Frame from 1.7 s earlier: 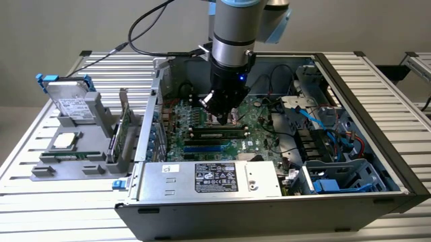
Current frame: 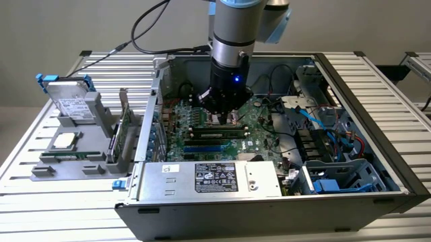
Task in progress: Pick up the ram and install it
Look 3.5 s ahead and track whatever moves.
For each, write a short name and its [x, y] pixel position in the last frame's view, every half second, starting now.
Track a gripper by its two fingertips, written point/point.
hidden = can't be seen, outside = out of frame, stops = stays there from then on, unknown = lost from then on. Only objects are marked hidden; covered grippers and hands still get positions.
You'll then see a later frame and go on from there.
gripper: [221, 121]/[221, 121] [222, 121]/[222, 121] [222, 120]/[222, 120] [222, 121]/[222, 121] [222, 123]/[222, 123] [222, 126]/[222, 126] [218, 128]/[218, 128] [216, 129]/[216, 129]

